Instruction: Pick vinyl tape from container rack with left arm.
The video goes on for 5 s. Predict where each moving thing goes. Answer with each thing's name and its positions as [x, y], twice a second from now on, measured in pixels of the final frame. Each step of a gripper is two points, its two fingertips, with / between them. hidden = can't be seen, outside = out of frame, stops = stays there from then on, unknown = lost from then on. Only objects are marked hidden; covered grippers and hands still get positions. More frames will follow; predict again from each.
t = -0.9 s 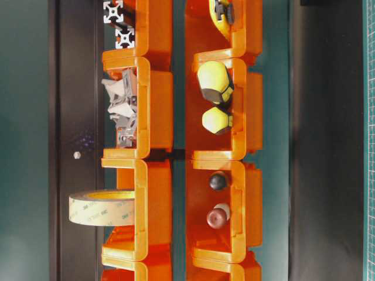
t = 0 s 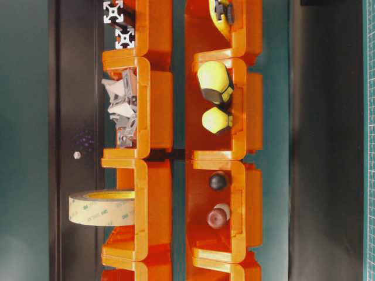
red vinyl tape roll: [122, 279] [122, 279] [122, 279] [122, 279] [122, 279] [120, 279] [47, 278] [31, 264] [58, 246] [273, 225] [335, 218]
black two-finger gripper: outside outside outside outside outside outside outside outside outside [316, 226]/[348, 245] [337, 221]/[369, 243]

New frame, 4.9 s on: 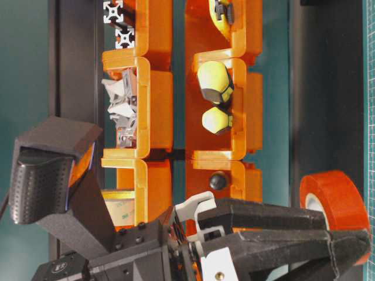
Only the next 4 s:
black two-finger gripper: [336, 222]/[369, 242] [340, 210]/[372, 250] [302, 216]/[332, 266] outside outside outside outside outside outside

